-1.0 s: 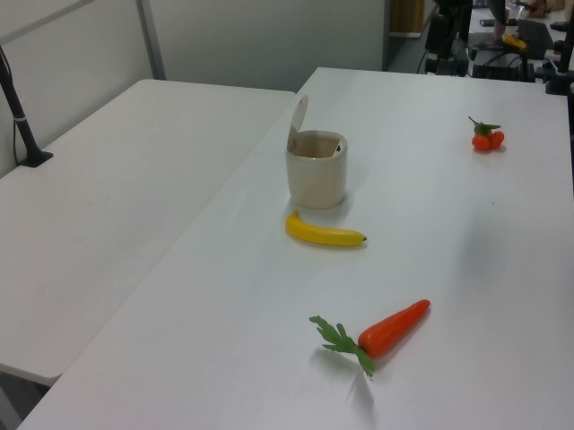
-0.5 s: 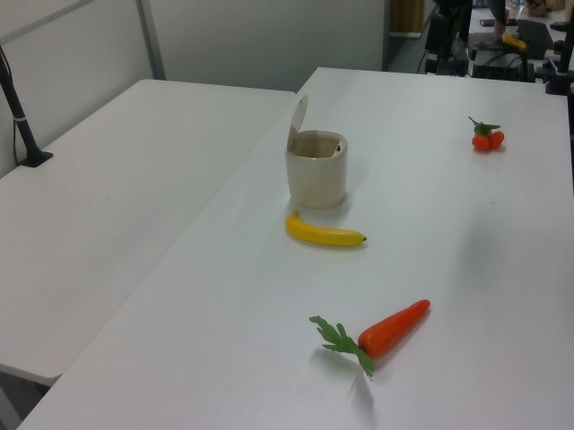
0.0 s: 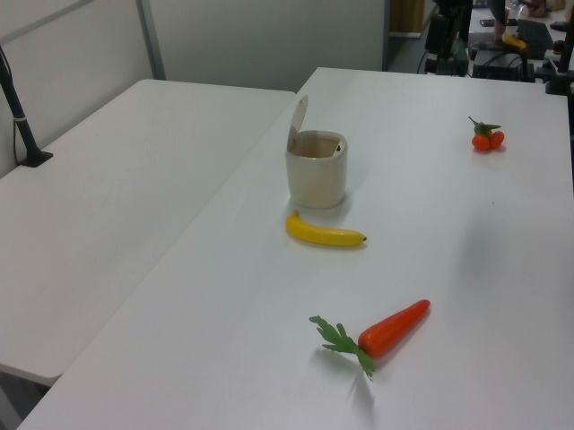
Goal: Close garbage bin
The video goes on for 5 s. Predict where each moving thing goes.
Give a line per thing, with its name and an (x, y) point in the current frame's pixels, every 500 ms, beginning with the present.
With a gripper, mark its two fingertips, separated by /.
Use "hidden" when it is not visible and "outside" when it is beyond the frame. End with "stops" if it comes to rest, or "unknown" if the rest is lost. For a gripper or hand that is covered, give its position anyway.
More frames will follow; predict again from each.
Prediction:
gripper: (443, 59)/(430, 72) (439, 58)/(432, 72) (435, 69)/(433, 75) (420, 70)/(420, 70) (400, 71)/(400, 71) (361, 61)/(361, 61) (329, 64)/(329, 64) (303, 77)/(303, 77) (292, 93)/(292, 93) (293, 101)/(293, 101) (304, 112)/(304, 112)

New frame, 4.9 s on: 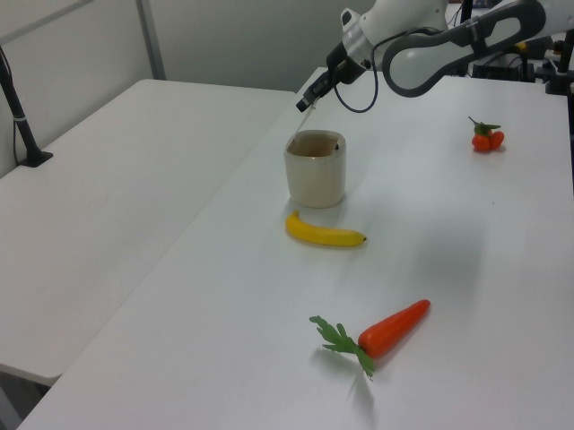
cream garbage bin lid: (300, 126) (310, 133) (315, 142) stops
gripper: (301, 109)/(301, 109) (317, 120)/(317, 120) (327, 137)/(327, 137) (329, 141)/(329, 141) (330, 142)/(330, 142) (333, 136)/(333, 136) (376, 108)/(370, 114) (419, 78)/(406, 90) (436, 60)/(422, 71) (433, 64)/(425, 77) unknown

